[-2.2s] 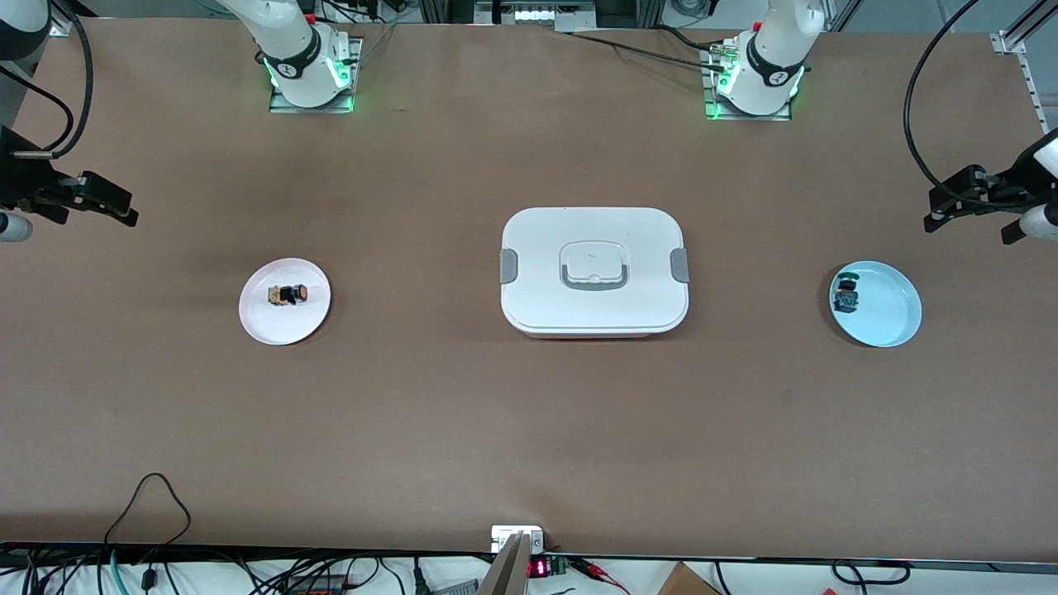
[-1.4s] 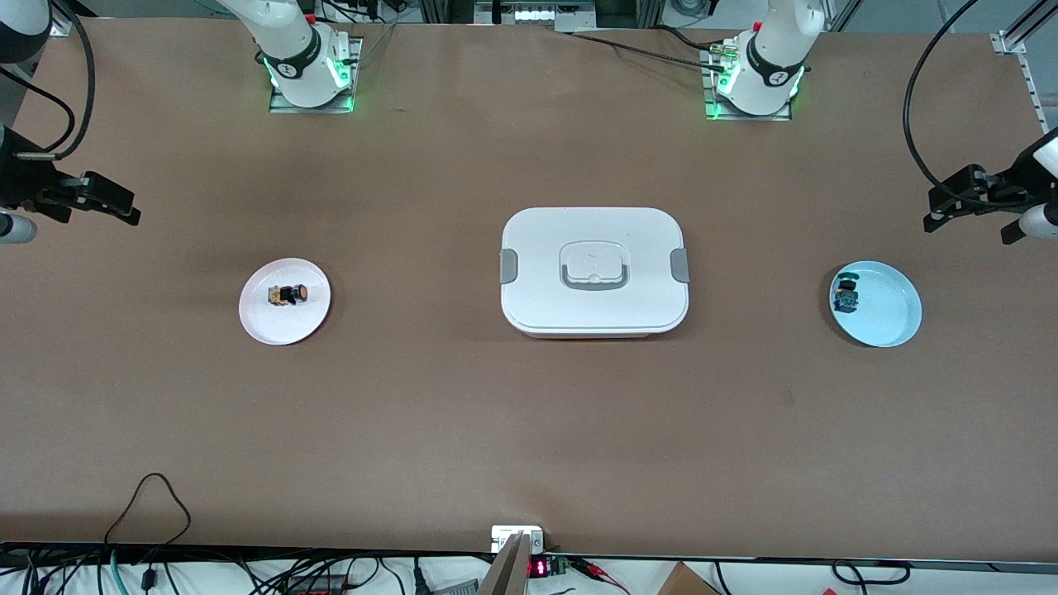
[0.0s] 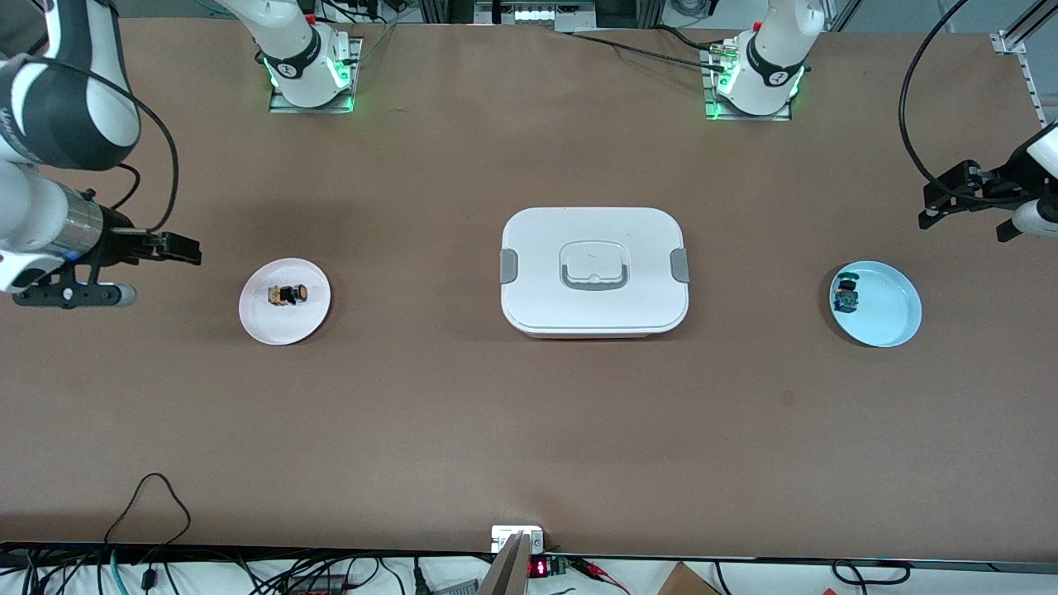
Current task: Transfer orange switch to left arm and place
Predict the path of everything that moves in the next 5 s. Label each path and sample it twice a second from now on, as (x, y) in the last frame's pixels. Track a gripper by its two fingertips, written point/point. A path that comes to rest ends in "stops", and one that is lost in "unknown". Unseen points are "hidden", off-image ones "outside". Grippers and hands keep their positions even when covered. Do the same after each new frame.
orange and black switch: (288, 294) (288, 294) (288, 294) (288, 294) (288, 294) (288, 294) (288, 294) (288, 294) (282, 293) (266, 291) (263, 289)
robot's right gripper: (140, 259)/(196, 260) (191, 278)/(243, 276) (220, 281)/(268, 275) (236, 299)/(281, 289) (249, 303)/(292, 292) (259, 298)/(300, 289) (262, 296)/(303, 288) (265, 298)/(305, 290) (270, 296)/(300, 291) (247, 297)/(280, 290) (243, 303)/(280, 290)

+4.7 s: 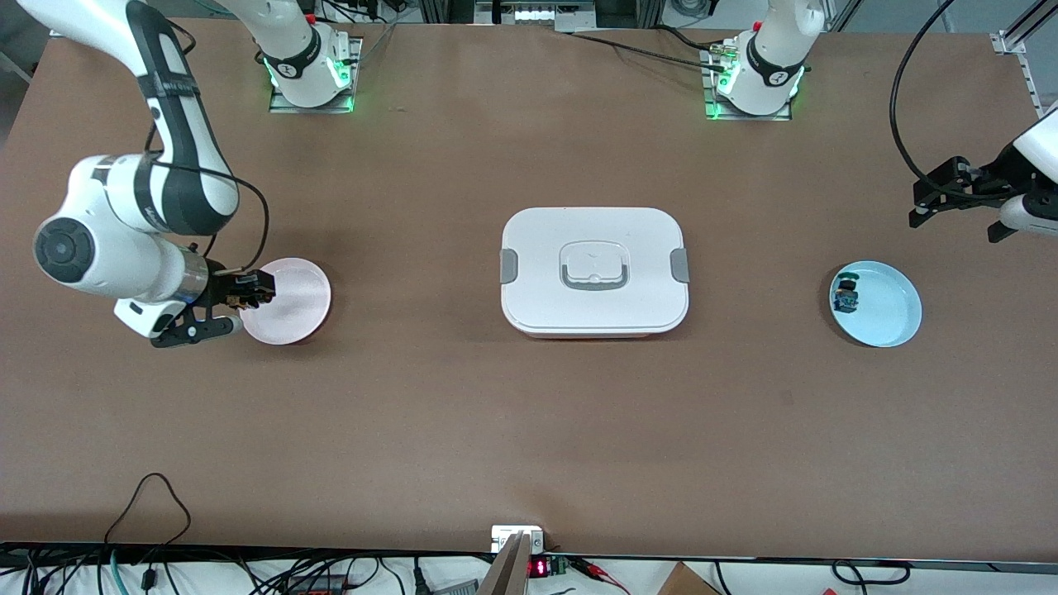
orange and black switch: (251, 291) (271, 288) (302, 284) (362, 274) (425, 262) (488, 234) (541, 208) (581, 198) stops
robot's left gripper: (914, 222)/(986, 236) (914, 222)/(986, 236) (913, 223)/(986, 237) (916, 217)/(986, 230) (890, 197)/(953, 212) (765, 173)/(790, 192) (692, 195)/(695, 203) (605, 196)/(614, 204) (588, 192)/(597, 201) (583, 194)/(588, 200) (583, 196)/(588, 201)
robot's right gripper: (234, 299)/(269, 292) (257, 301)/(294, 286) (292, 297)/(323, 270) (353, 292)/(370, 249) (429, 288)/(434, 241) (500, 262)/(500, 212) (560, 225)/(555, 175) (594, 224)/(591, 173) stops

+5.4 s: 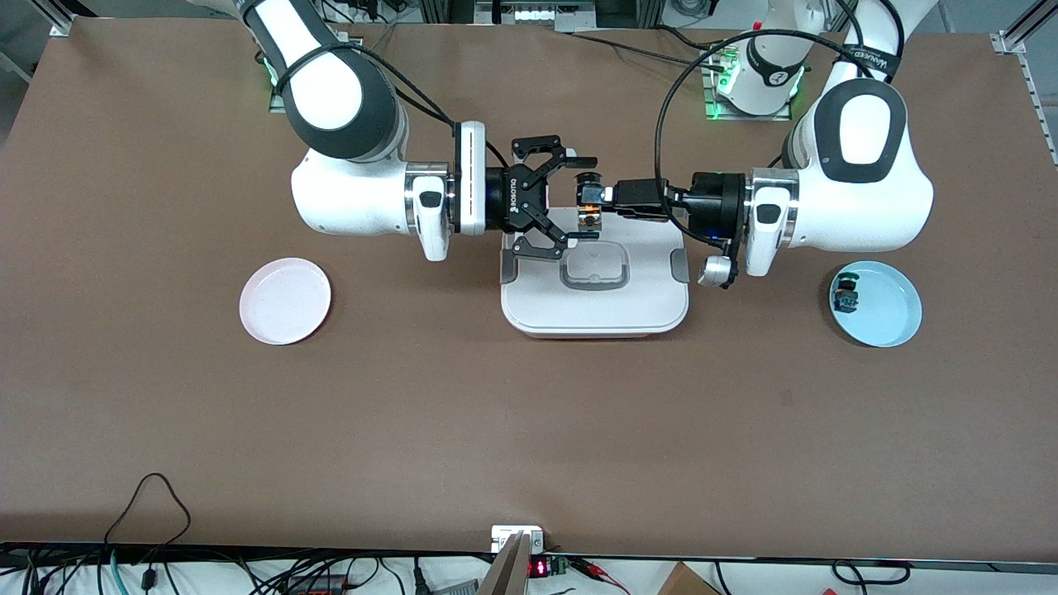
orange and black switch: (589, 202) (666, 220) (773, 229) (860, 242) (879, 269) (898, 296) (895, 306) stops
robot's left gripper: (585, 196)/(589, 203) (657, 214)/(663, 220) (772, 223)/(786, 227) (863, 230)/(885, 232) (891, 274)/(914, 275) (888, 295)/(910, 296) (886, 304)/(907, 305) (876, 305)/(896, 307) (876, 306)/(906, 309) (887, 311)/(941, 318) (922, 291)/(990, 295)
robot's right gripper: (598, 233)/(596, 165) (568, 257)/(571, 189) (483, 292)/(488, 224) (411, 304)/(418, 238) (388, 299)/(400, 245) (347, 286)/(376, 257) (293, 258)/(337, 248) (180, 252)/(238, 248) (81, 253)/(141, 258) (61, 238)/(124, 243) (74, 230)/(135, 234)

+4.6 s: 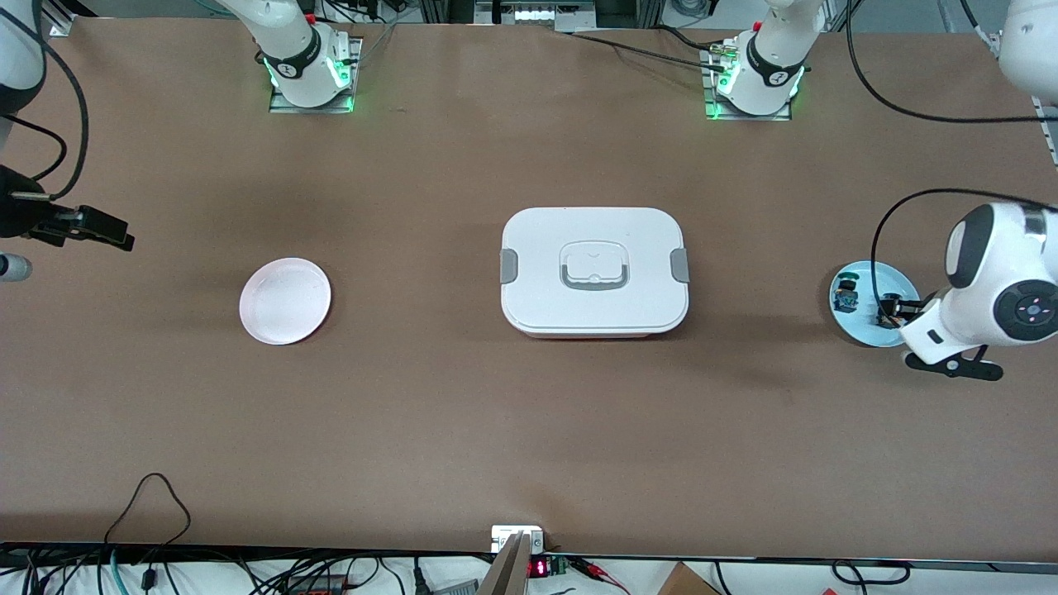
robot's left gripper: (895, 308)/(952, 315) (919, 289)/(986, 293) (910, 271)/(978, 278) (906, 259)/(972, 267) (923, 231)/(991, 234) (910, 225)/(977, 228) stops

